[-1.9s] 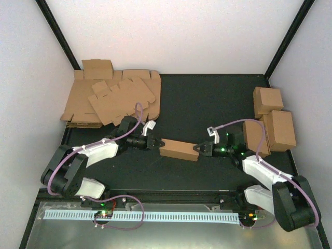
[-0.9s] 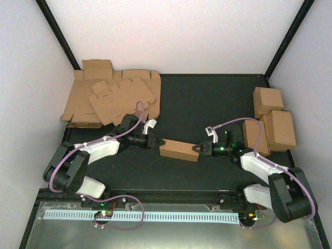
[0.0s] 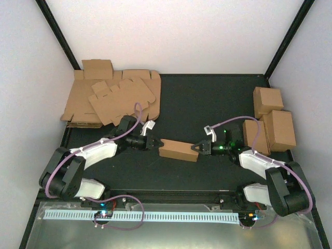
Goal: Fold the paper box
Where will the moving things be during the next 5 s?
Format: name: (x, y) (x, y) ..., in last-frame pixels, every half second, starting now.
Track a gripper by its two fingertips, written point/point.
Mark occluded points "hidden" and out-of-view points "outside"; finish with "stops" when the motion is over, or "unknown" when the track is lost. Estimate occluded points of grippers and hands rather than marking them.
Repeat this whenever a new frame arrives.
folded cardboard box: (179, 150) (180, 150) (180, 151) (180, 151) (180, 152) (180, 150) (181, 146) (184, 138) (185, 137) (186, 139) (189, 139)
robot's left gripper: (163, 145)/(163, 145) (164, 146)/(164, 146) (159, 137)/(167, 140) (170, 134)/(175, 155) (171, 140)/(170, 158) (168, 145)/(168, 153) (167, 141)/(168, 149) (171, 134)/(172, 142) (173, 134)/(175, 142) (172, 135)/(174, 144) (173, 131)/(177, 148)
robot's right gripper: (192, 148)/(192, 148) (193, 149)/(193, 149) (195, 141)/(196, 141) (201, 135)/(205, 134) (201, 136)/(206, 135) (201, 136)/(206, 135) (201, 131)/(213, 135) (203, 133)/(208, 149) (203, 127)/(204, 144) (203, 129)/(205, 143) (203, 132)/(205, 143)

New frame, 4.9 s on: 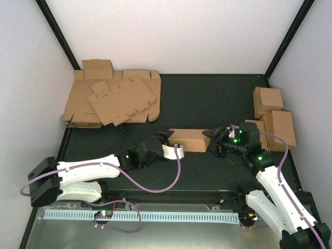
folded cardboard box: (188, 140) (196, 134) (223, 133) (248, 118) (247, 142) (244, 159) (242, 131) (263, 103) (278, 98) (284, 109) (283, 122)
robot's left gripper: (173, 132)/(176, 147) (174, 136)/(178, 157) (168, 138)/(176, 161) (168, 141)/(176, 164) (165, 142)/(173, 165) (164, 142)/(172, 165) (165, 143)/(173, 166) (166, 144)/(174, 166) (168, 145)/(176, 167) (167, 144)/(175, 166) (169, 147)/(176, 169)
robot's right gripper: (203, 132)/(205, 143) (211, 127)/(215, 137) (234, 126)/(240, 137) (254, 111)/(262, 122) (266, 130)/(276, 142) (252, 150)/(261, 162) (246, 121)/(253, 132) (264, 89)/(266, 99) (288, 106)/(287, 115) (291, 114)/(292, 123) (294, 124)/(295, 135)

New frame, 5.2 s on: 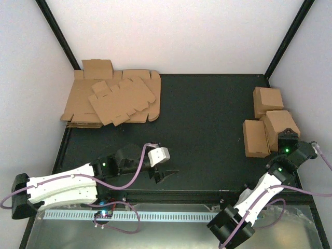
folded cardboard box: (282, 131) (283, 128) (289, 122) (289, 121) (289, 120) (286, 126) stops
robot's left gripper: (171, 150)/(178, 171) (170, 150)/(177, 172) (169, 150)/(176, 172) (169, 150)/(176, 172) (169, 150)/(176, 172) (169, 150)/(176, 172) (168, 148)/(177, 169) (149, 122)/(165, 136) (114, 117)/(135, 120) (108, 120)/(128, 120) unknown
robot's right gripper: (289, 129)/(289, 140) (291, 127)/(290, 137) (298, 125)/(296, 135) (301, 122)/(299, 132) (298, 125)/(296, 136) (298, 129)/(295, 148) (301, 105)/(307, 127) (225, 78)/(245, 83) (209, 117)/(227, 116) (212, 114)/(230, 113) unknown

